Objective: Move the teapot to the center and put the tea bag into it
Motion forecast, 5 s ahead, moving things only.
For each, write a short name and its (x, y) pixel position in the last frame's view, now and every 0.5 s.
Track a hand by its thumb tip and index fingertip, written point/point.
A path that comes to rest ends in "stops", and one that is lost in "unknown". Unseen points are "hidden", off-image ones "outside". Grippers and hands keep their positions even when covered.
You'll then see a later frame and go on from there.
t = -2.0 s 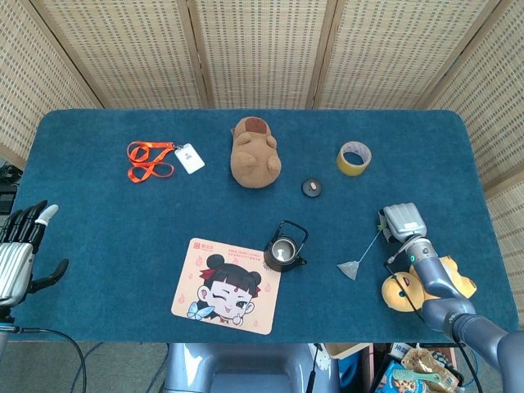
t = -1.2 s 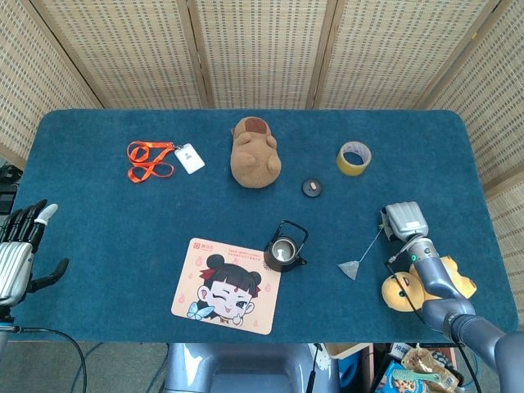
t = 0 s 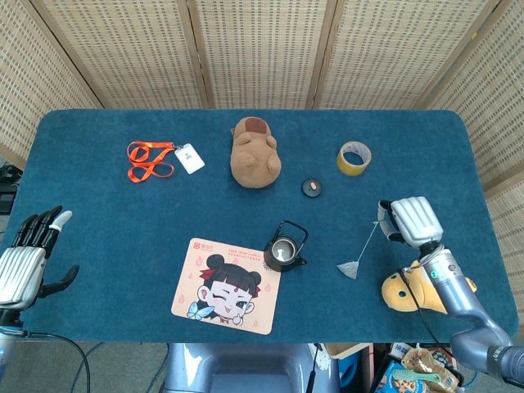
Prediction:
tea bag: (350, 268) (347, 255) (342, 234) (329, 241) (307, 257) (295, 250) (288, 253) (290, 250) (287, 249) stops
left robot hand: (77, 266)/(70, 212) (77, 267)/(70, 213) (75, 266)/(68, 213) (75, 267)/(67, 214) (74, 268)/(65, 214) (70, 269)/(61, 216) stops
right robot hand: (381, 223)/(379, 219) (372, 224)/(370, 220) (364, 221)/(362, 217) (353, 222)/(350, 218) (331, 230)/(327, 226) (309, 238)/(305, 234) (304, 232)/(300, 228) (298, 231)/(294, 228) (298, 234)/(294, 231) (312, 247)/(308, 243) (320, 257)/(314, 251)

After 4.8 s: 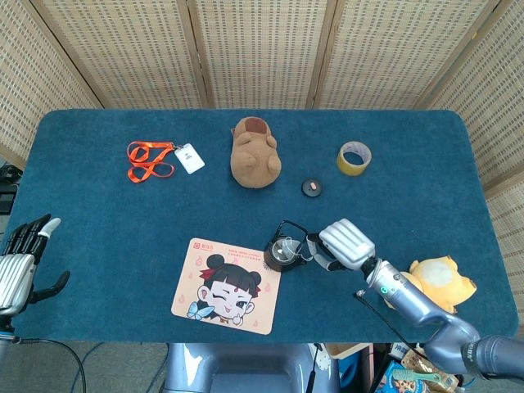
right robot hand: (316, 256)/(312, 251) (325, 259)/(316, 251) (325, 252)/(311, 242) (314, 255)/(294, 244) (303, 259)/(290, 246) (303, 257)/(290, 245) (300, 260)/(287, 249) (298, 262)/(284, 251) (304, 258)/(292, 247) (305, 257)/(293, 246) (299, 257)/(287, 247)

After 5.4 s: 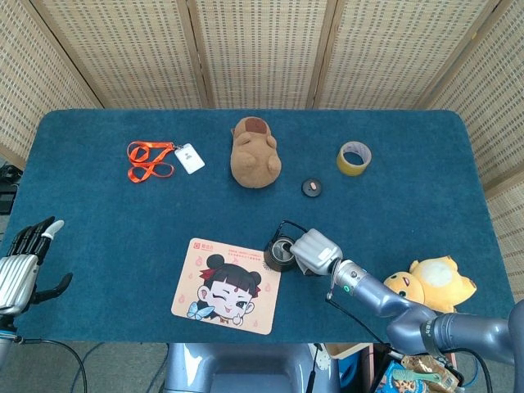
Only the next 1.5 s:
right robot hand: (296, 257)/(284, 246) (302, 256)/(289, 243) (319, 248)/(301, 232) (360, 234)/(343, 212)

